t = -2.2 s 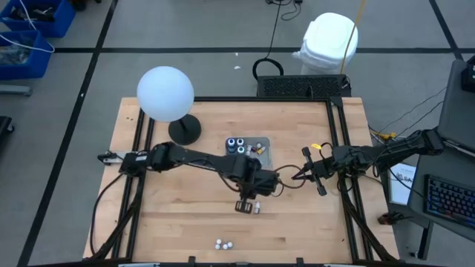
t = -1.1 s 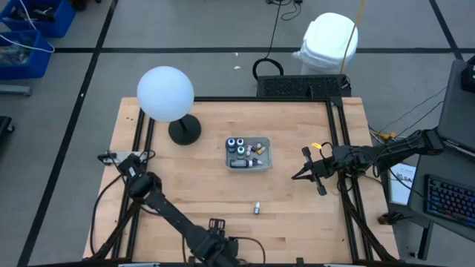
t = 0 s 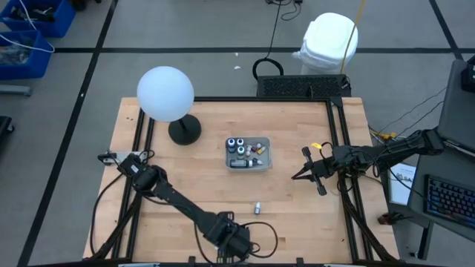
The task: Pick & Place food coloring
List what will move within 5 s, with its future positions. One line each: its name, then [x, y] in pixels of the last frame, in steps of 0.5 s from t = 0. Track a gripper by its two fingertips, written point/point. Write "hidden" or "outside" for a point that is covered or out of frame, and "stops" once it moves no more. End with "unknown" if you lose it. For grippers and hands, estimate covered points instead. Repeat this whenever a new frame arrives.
robot's left gripper: [230, 235]/[229, 249] [233, 238]/[232, 252] [233, 238]/[232, 252] [233, 242]/[232, 250] [232, 244]/[232, 247] [236, 239]/[235, 242] [252, 194]/[251, 196] [260, 147]/[259, 150] [257, 151]/[257, 151] [242, 175]/[241, 179] [229, 238]/[229, 243]

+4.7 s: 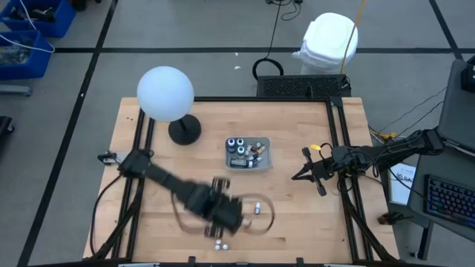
red food coloring bottle: [225, 246] hidden hidden hidden hidden hidden hidden hidden hidden hidden [264, 152]
robot's left gripper: [227, 203]/[227, 208] [229, 239]/[229, 247] [229, 241]/[228, 254] [227, 242]/[226, 254] [228, 242]/[227, 250] [227, 244]/[226, 248] [244, 221]/[243, 224] [260, 150]/[259, 154] [257, 145]/[257, 147] [259, 146]/[258, 149] [260, 146]/[260, 151]

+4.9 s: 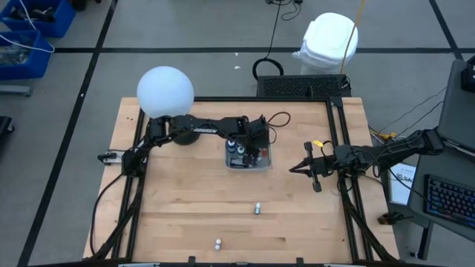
robot's left gripper: [260, 147]/[259, 151] [265, 141]/[264, 149] [235, 198]/[234, 204] [225, 234]/[225, 240] [220, 229]/[216, 240] [220, 245]/[216, 255] [226, 243]/[215, 251] [230, 239]/[218, 244] [227, 238]/[214, 239] [226, 241]/[213, 241] [228, 243]/[216, 243]

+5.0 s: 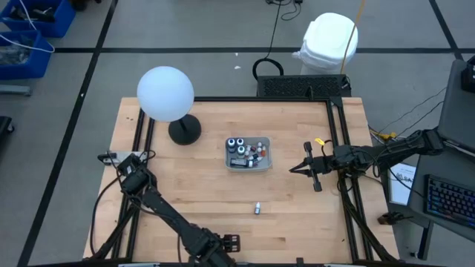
robot's left gripper: [228, 243]/[216, 243] [227, 244]/[215, 244] [225, 240]/[213, 240] [228, 241]/[217, 240] [228, 245]/[216, 245] [225, 242]/[214, 243] [223, 242]/[217, 242] [223, 242]/[217, 243] [226, 238]/[223, 238] [251, 210]/[248, 212] [266, 148]/[265, 151]

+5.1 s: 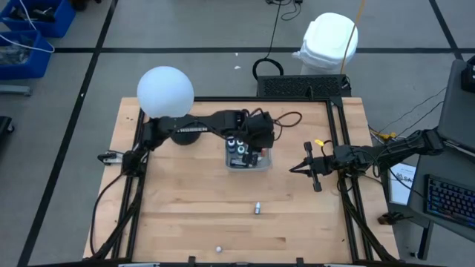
robot's left gripper: [266, 145]/[265, 147] [263, 149]/[263, 152] [258, 154]/[258, 157] [258, 155]/[258, 157] [261, 154]/[261, 159] [263, 147]/[263, 155] [228, 160]/[228, 161] [204, 169]/[204, 169] [196, 162]/[196, 162] [193, 154]/[194, 156] [193, 155]/[194, 157]
robot's right gripper: [289, 170]/[289, 170] [289, 170]/[289, 170] [289, 170]/[289, 170] [289, 170]/[289, 170] [289, 170]/[289, 170] [289, 170]/[289, 170] [290, 174]/[290, 174] [288, 180]/[288, 180] [272, 180]/[272, 180] [243, 231]/[241, 228] [229, 257]/[222, 245]

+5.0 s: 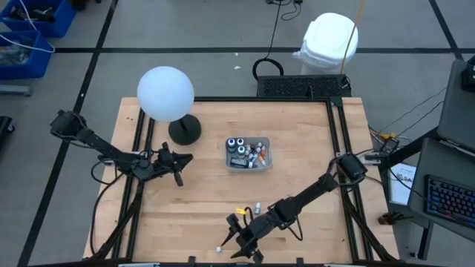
small white-capped food coloring bottle: [218, 249] [218, 249] [218, 249] [218, 249] [218, 249] [218, 249] [222, 238] [242, 183] [254, 151] [253, 153] [252, 155]
robot's left gripper: [193, 155]/[194, 157] [193, 152]/[194, 154] [194, 153]/[195, 155] [194, 153]/[195, 155] [194, 153]/[195, 155] [194, 155]/[195, 156] [195, 156]/[195, 158] [195, 157]/[196, 159] [192, 149]/[193, 151] [194, 146]/[195, 148] [196, 144]/[197, 146]
robot's right gripper: [229, 257]/[222, 245] [220, 257]/[214, 246] [220, 256]/[214, 245] [218, 254]/[213, 243] [218, 255]/[214, 246] [218, 256]/[215, 249] [218, 247]/[216, 245] [235, 183]/[235, 180] [252, 144]/[252, 142] stops

